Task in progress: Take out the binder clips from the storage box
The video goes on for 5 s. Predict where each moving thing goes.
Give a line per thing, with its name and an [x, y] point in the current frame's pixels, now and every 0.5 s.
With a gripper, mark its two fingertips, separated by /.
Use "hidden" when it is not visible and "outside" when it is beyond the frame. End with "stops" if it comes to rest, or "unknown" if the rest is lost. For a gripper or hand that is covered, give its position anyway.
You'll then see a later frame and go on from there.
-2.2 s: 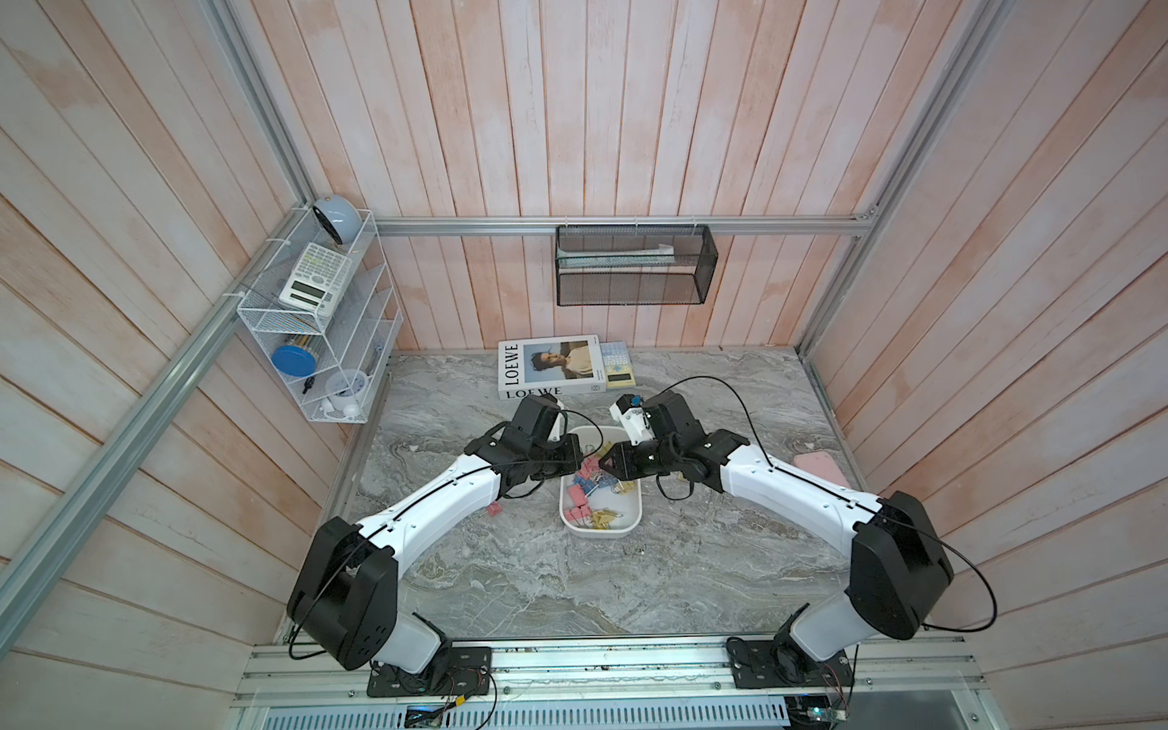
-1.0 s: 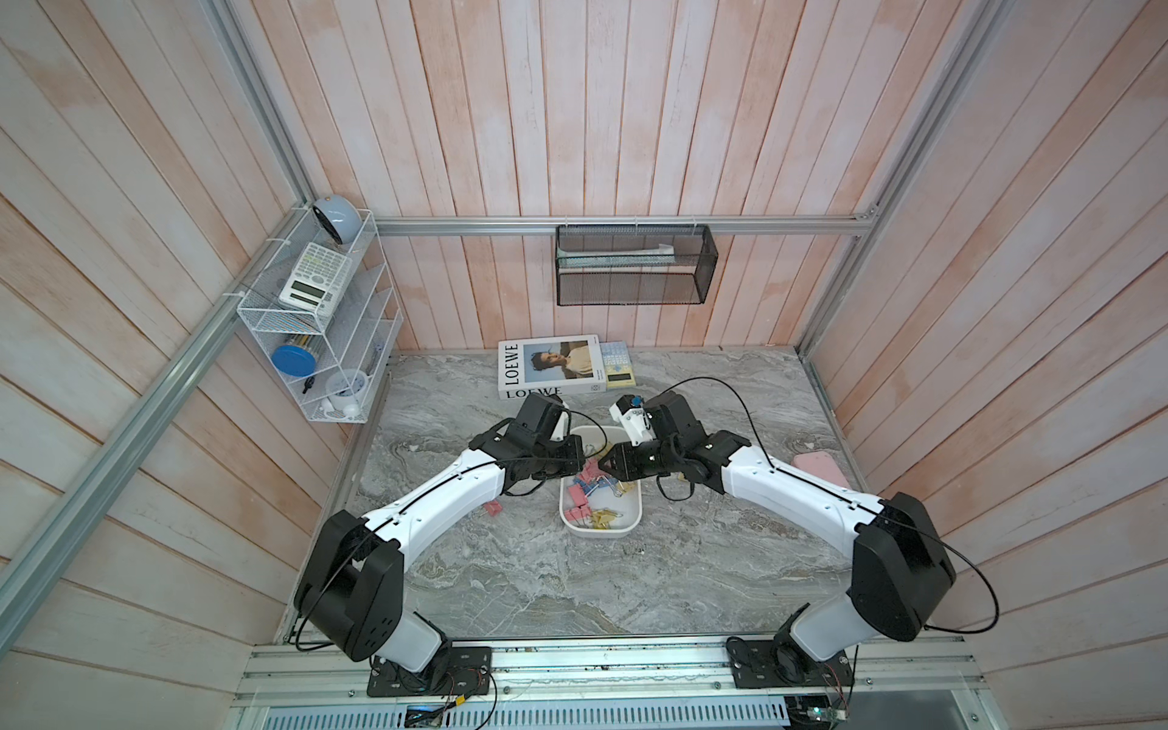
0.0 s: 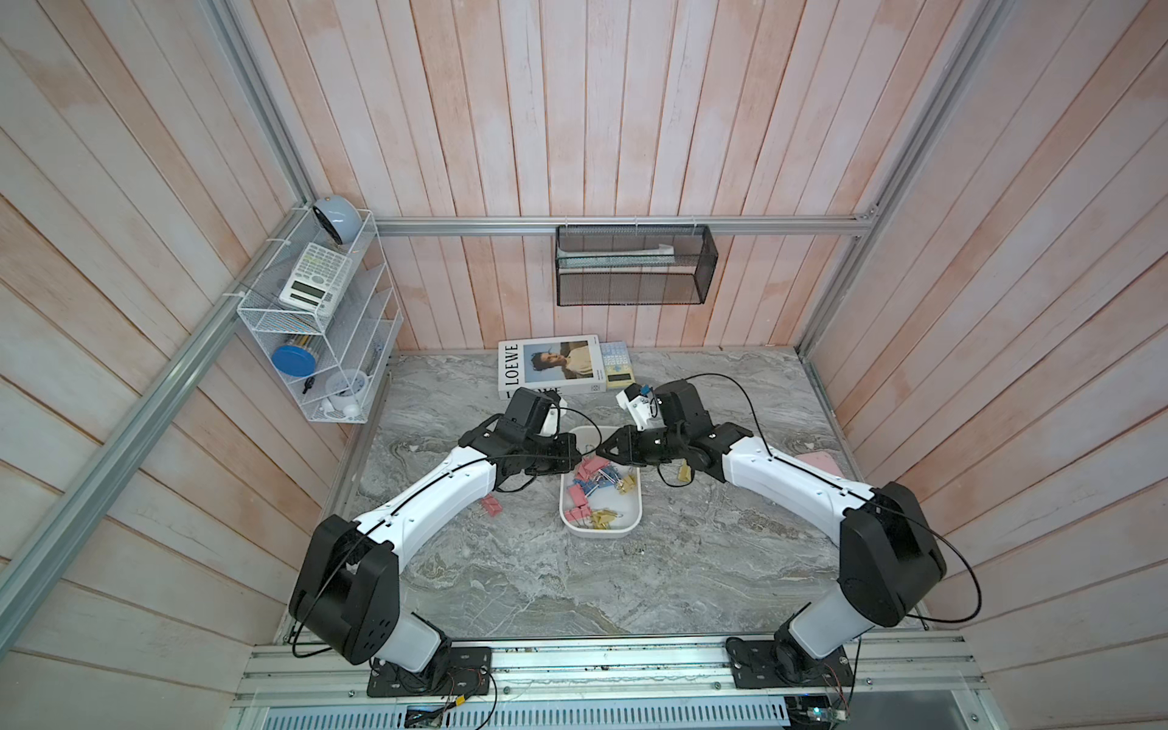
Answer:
pink binder clip: [586, 469] [587, 471] [588, 477] [585, 478] [584, 476] [584, 475] [584, 473] [586, 473] [587, 468] [590, 471] [555, 464]
pink binder clip: [595, 464] [601, 472] [605, 478] [595, 483] [589, 485] [589, 485] [588, 484] [589, 479] [591, 467] [589, 441] [617, 423]
robot's left gripper: [581, 460]/[582, 460] [593, 468]/[595, 468] [590, 471]/[591, 470] [576, 471]/[578, 470] [575, 475]/[577, 475] [576, 476]/[577, 476] [577, 474]/[578, 474] [580, 469]/[582, 469] [580, 458]/[581, 458] [585, 471]/[587, 471] [549, 457]/[550, 457]
robot's right gripper: [595, 451]/[601, 451] [589, 429]/[593, 430] [591, 438]/[601, 438] [602, 478]/[617, 469] [594, 486]/[610, 472] [593, 491]/[601, 483] [595, 487]/[601, 483] [595, 480]/[601, 476] [600, 462]/[607, 460] [590, 432]/[595, 431] [621, 416]/[627, 416]

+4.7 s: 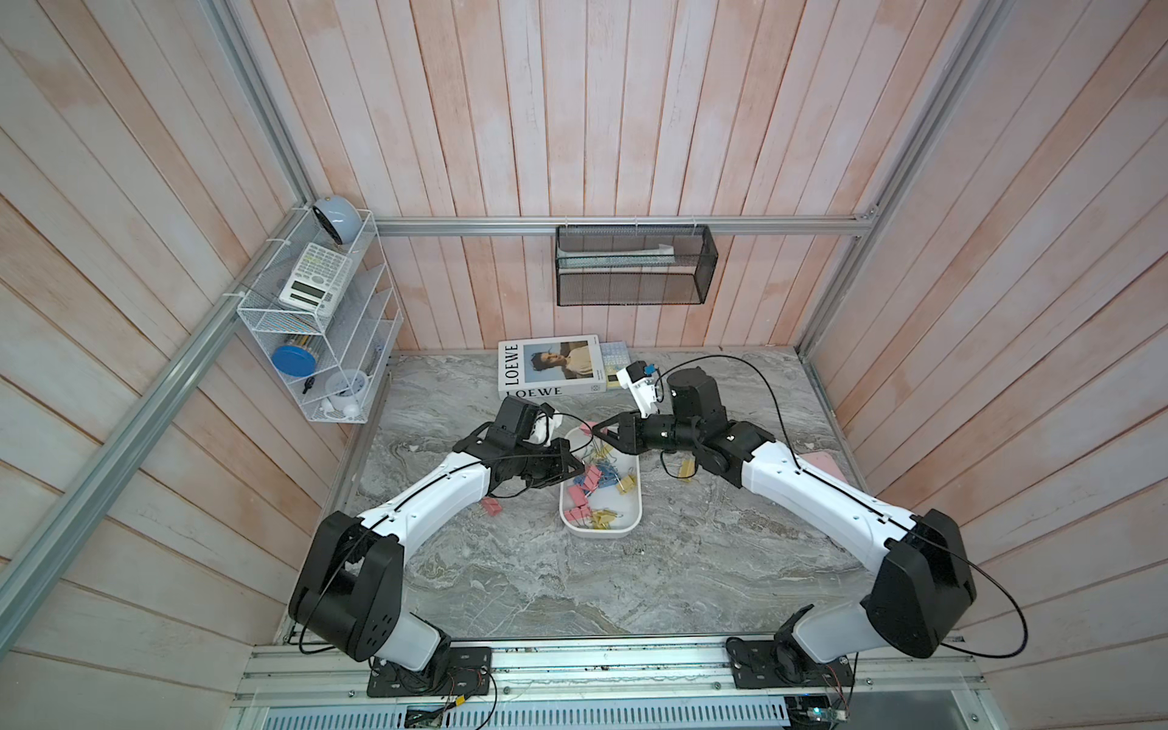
pink binder clip: [591, 474] [531, 456] hidden [579, 464] [577, 464] [521, 483] [508, 484] [507, 484] [507, 484] hidden hidden
pink binder clip: [588, 429] [637, 420] [626, 439] [614, 447] [611, 449] [626, 441] [663, 482] [670, 509] stops
robot's left gripper: [582, 470]/[584, 469] [521, 449]/[523, 449] [501, 471]/[502, 470] [512, 477]/[514, 477] [502, 480]/[523, 481] [485, 484]/[504, 478] [459, 459]/[485, 441] [460, 461]/[498, 435] [481, 453]/[522, 433] [559, 453]/[583, 450] [575, 470]/[594, 467]
robot's right gripper: [593, 430]/[599, 428] [643, 421]/[649, 422] [628, 443]/[634, 445] [617, 447]/[623, 448] [617, 448]/[623, 449] [623, 446]/[630, 447] [676, 474]/[682, 477] [667, 506]/[682, 515] [678, 473]/[714, 484] [680, 461]/[718, 471] [682, 462]/[720, 472]

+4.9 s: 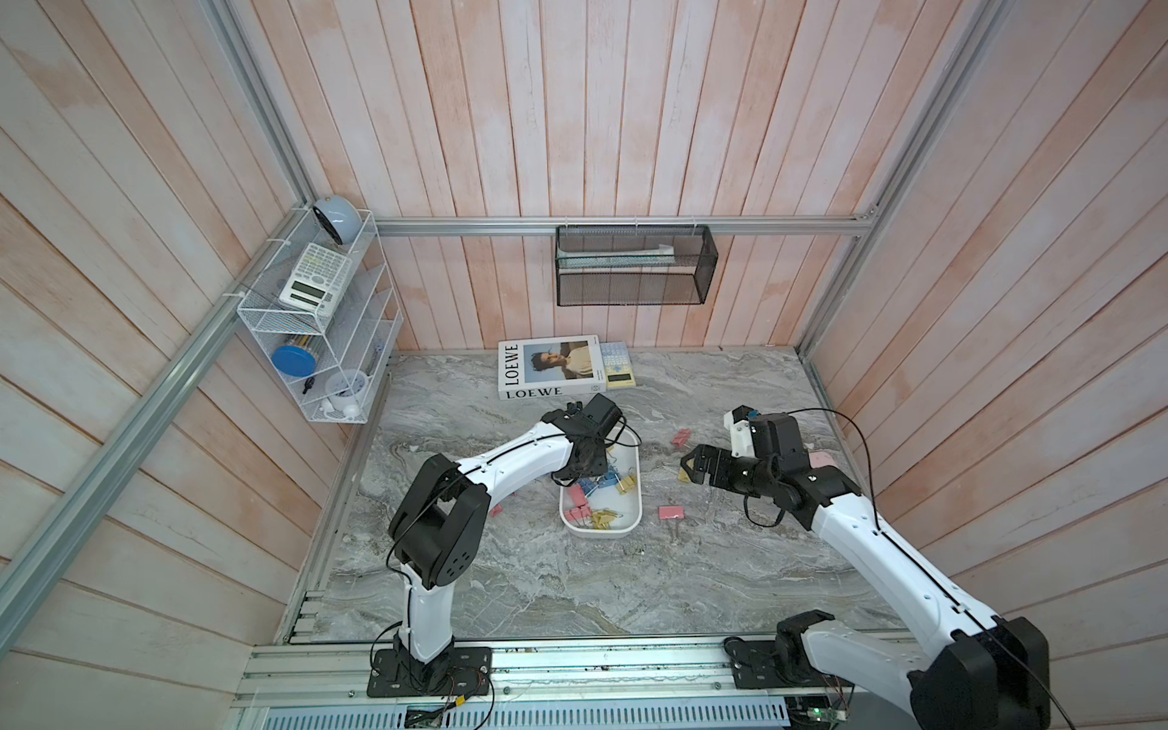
blue binder clip: [586, 484] [587, 485] hidden hidden hidden [485, 549] stops
pink binder clip: [577, 495] [577, 495] [576, 493] [574, 492] [573, 491] [573, 492] [573, 493] [590, 464] [668, 452] [706, 487] [711, 499]
robot's left gripper: [574, 468]/[593, 466] [583, 475]/[584, 474] [575, 447]/[577, 446] [506, 468]/[508, 468] [479, 530]/[480, 529] [470, 541]/[497, 530] [461, 512]/[507, 488] [466, 492]/[513, 471] [477, 476]/[523, 456] [493, 465]/[538, 448] [528, 460]/[570, 452]
robot's right gripper: [682, 462]/[720, 471] [684, 457]/[722, 467] [672, 457]/[710, 464] [630, 453]/[667, 453] [584, 478]/[616, 471] [576, 488]/[593, 484] [582, 484]/[583, 483] [602, 456]/[604, 456] [685, 444]/[686, 445] [729, 488]/[730, 489] [723, 505]/[739, 520]

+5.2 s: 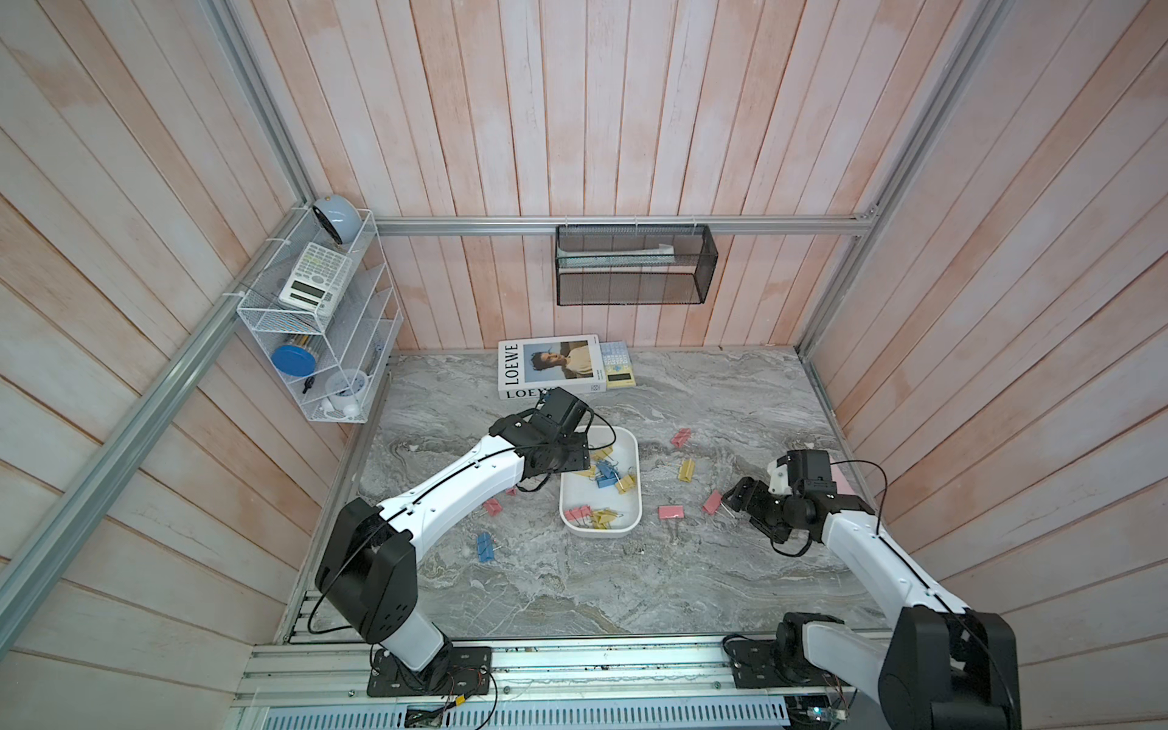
yellow binder clip: [626, 484] [626, 484] [626, 484] [622, 477] [606, 472] [573, 471] hidden [529, 544] stops
robot's left gripper: [547, 459]/[583, 455] [589, 456]/[611, 452] [605, 469]/[619, 463] [610, 472]/[616, 469] [601, 464]/[603, 463] [549, 461]/[551, 460] [520, 507]/[522, 506] [510, 521]/[528, 513] [486, 500]/[528, 481] [481, 497]/[525, 477] [484, 489]/[528, 469]
robot's right gripper: [723, 499]/[751, 521] [723, 477]/[763, 497] [720, 481]/[764, 496] [722, 483]/[766, 497] [707, 479]/[750, 490] [658, 463]/[701, 464] [615, 454]/[656, 448] [596, 464]/[624, 457] [593, 472]/[607, 465] [600, 466]/[606, 463] [608, 460]/[610, 459]

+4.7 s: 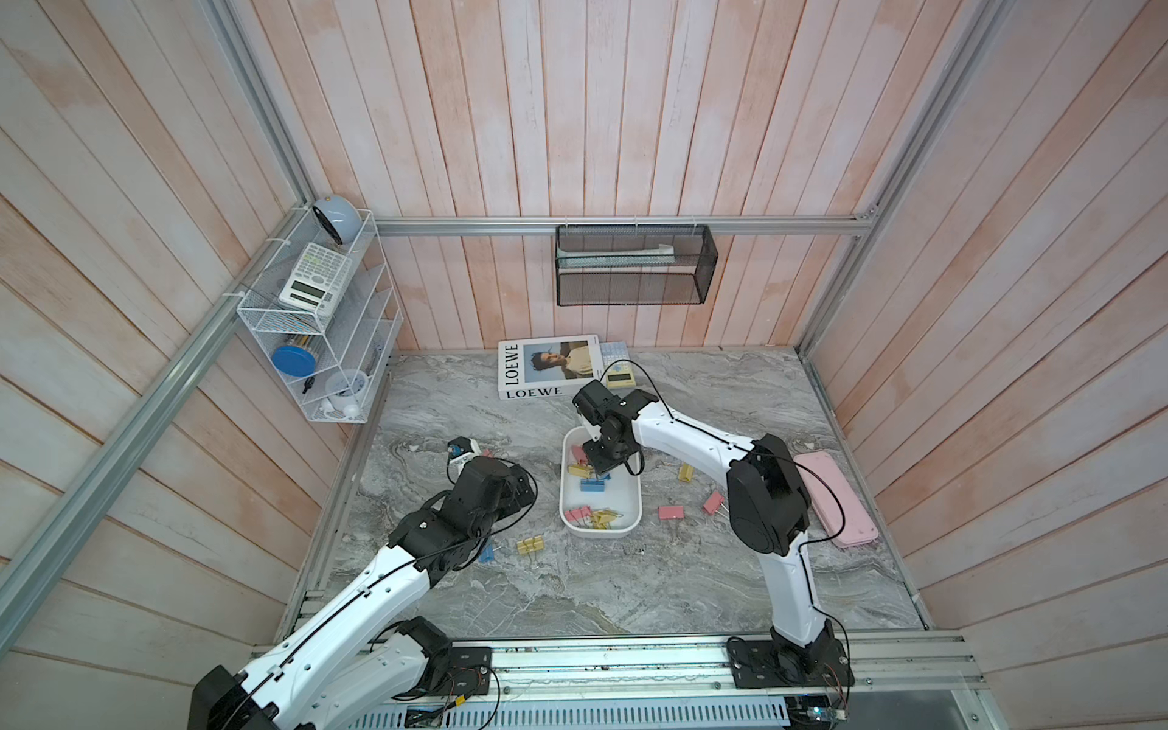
blue binder clip: [599, 473] hidden hidden hidden [659, 416] stops
robot's left gripper: [482, 495]/[525, 475] [488, 480]/[532, 461] [500, 472]/[544, 455] [508, 473]/[552, 456] [525, 462]/[566, 451] [564, 457]/[588, 453] [599, 491]/[619, 496] [603, 513]/[623, 524] [607, 489]/[625, 501] [612, 490]/[619, 495] [603, 480]/[617, 487]
robot's right gripper: [603, 462]/[604, 462] [627, 441]/[629, 441] [676, 411]/[678, 411] [665, 408]/[666, 407] [649, 410]/[680, 403] [666, 420]/[711, 418] [671, 438]/[717, 438] stops

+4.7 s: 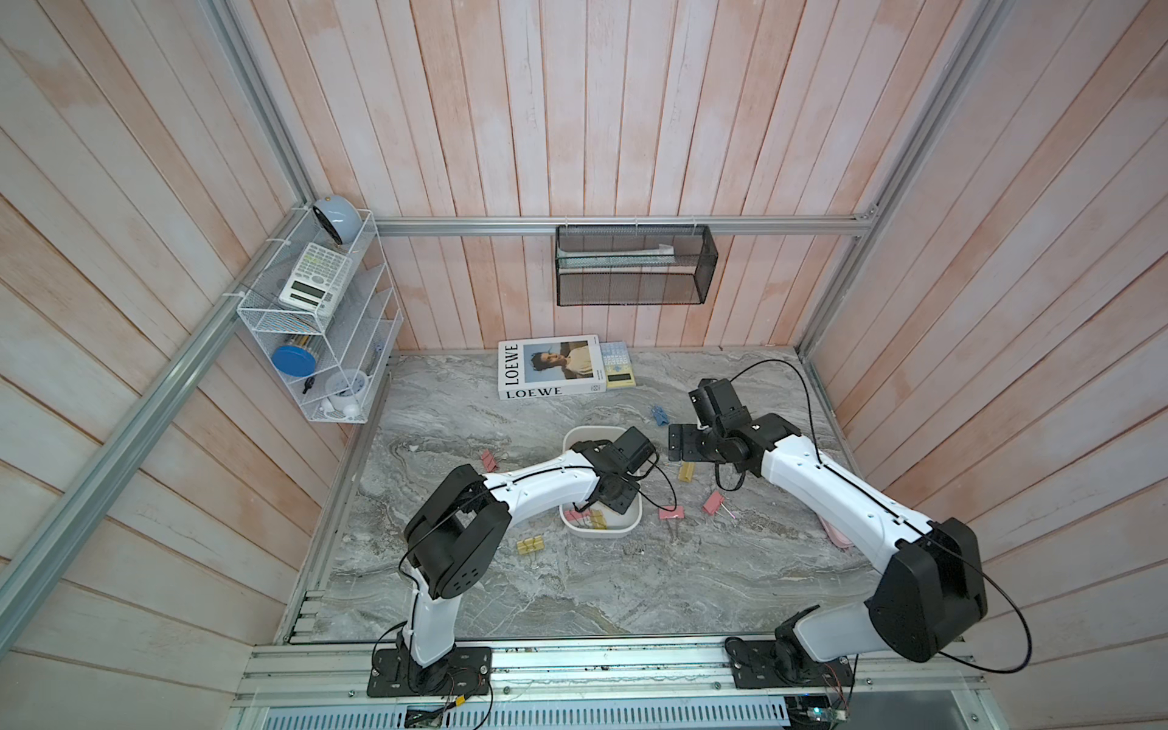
yellow binder clip: hidden hidden [613, 502] hidden hidden hidden [539, 431] stops
robot's left gripper: [608, 487]/[620, 495] [609, 482]/[623, 488] [616, 485]/[625, 488] [616, 483]/[618, 483] [571, 453]/[573, 453] [526, 424]/[528, 423] [536, 411]/[538, 410] [518, 425]/[539, 415] [502, 415]/[532, 400] [494, 419]/[530, 400] [494, 426]/[531, 408]
robot's right gripper: [672, 443]/[718, 444] [672, 443]/[717, 444] [672, 443]/[717, 444] [669, 444]/[715, 445] [649, 434]/[693, 433] [634, 433]/[677, 431] [615, 449]/[655, 441] [585, 489]/[614, 475] [579, 519]/[606, 503] [595, 475]/[624, 464] [589, 496]/[615, 484]

